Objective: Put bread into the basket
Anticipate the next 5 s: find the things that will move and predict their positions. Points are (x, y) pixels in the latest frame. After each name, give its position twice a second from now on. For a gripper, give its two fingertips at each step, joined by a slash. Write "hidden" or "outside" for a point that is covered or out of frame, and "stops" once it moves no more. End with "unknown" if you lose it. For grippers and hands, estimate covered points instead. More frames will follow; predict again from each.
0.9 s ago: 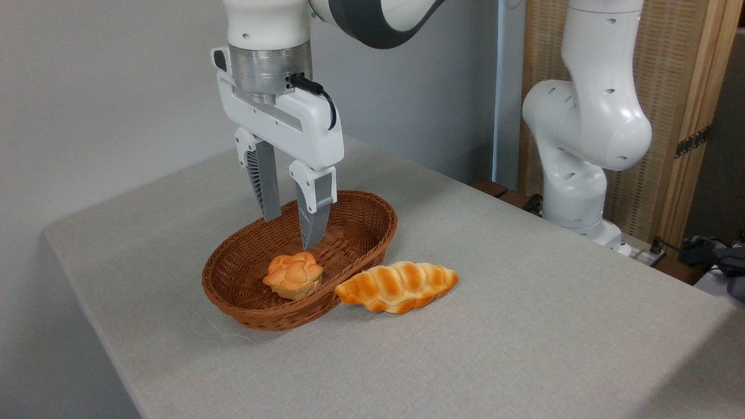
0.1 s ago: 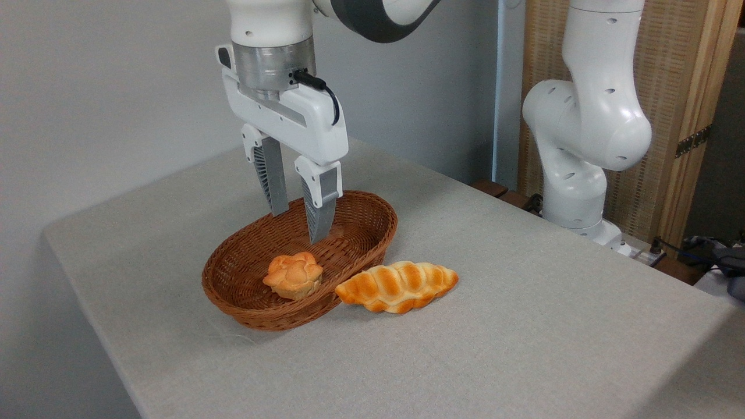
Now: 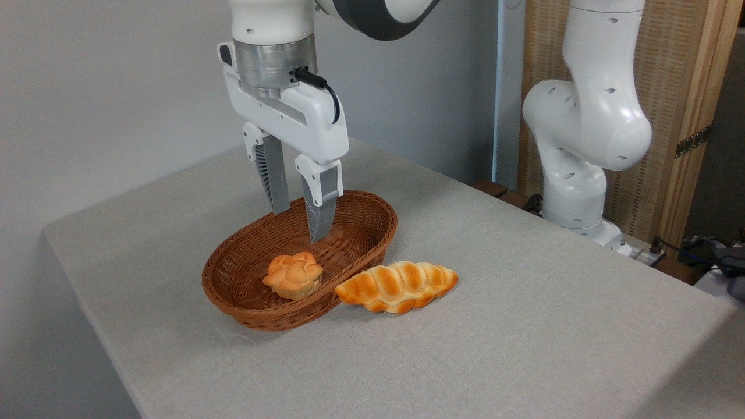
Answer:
robot gripper: (282, 212)/(319, 239) (318, 220)/(344, 254) (368, 233)/(372, 273) (390, 239)/(390, 282) (413, 246)/(407, 291) (417, 261)/(411, 305) (412, 264)/(407, 310) (411, 264)/(406, 308) (410, 275)/(406, 298) (409, 276)/(405, 293) (400, 264)/(397, 281)

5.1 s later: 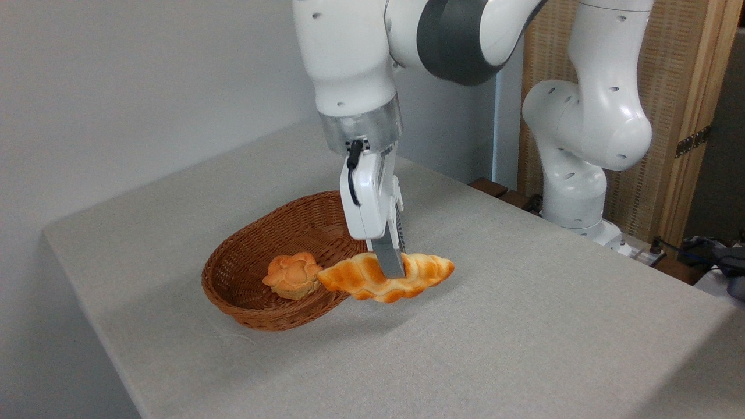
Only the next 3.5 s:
long golden bread roll: (385, 276) (350, 245) (315, 214) (292, 209) (279, 226) (276, 245) stops
robot gripper: (398, 262)/(396, 278) (364, 232)/(364, 246) (329, 201)/(332, 214) (302, 191)/(312, 204) (288, 190)/(304, 207) (284, 190)/(307, 214) (281, 193)/(314, 223) (281, 199)/(319, 229)

